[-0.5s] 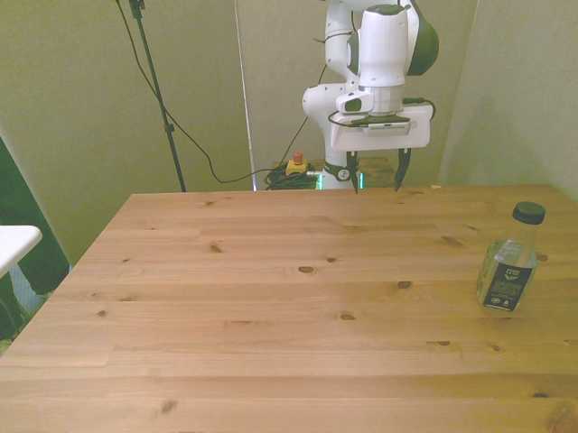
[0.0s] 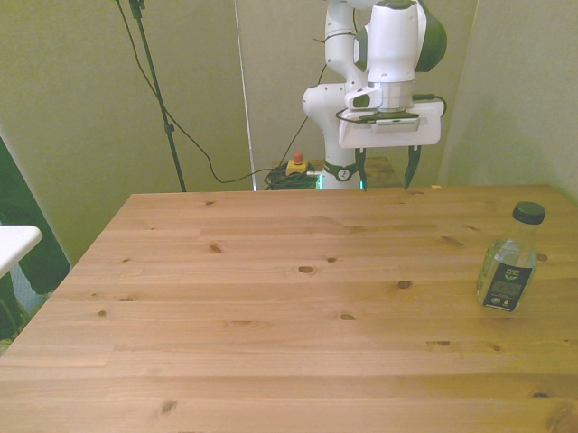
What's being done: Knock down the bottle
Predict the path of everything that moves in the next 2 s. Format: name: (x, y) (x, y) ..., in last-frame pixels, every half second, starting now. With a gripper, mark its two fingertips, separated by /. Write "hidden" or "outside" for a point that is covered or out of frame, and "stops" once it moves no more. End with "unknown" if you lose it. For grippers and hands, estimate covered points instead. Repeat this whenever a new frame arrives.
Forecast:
robot gripper: (365, 190)/(406, 189) (415, 187)/(447, 187) (451, 198)/(472, 198) (486, 209)/(496, 209) (508, 216)/(511, 216)

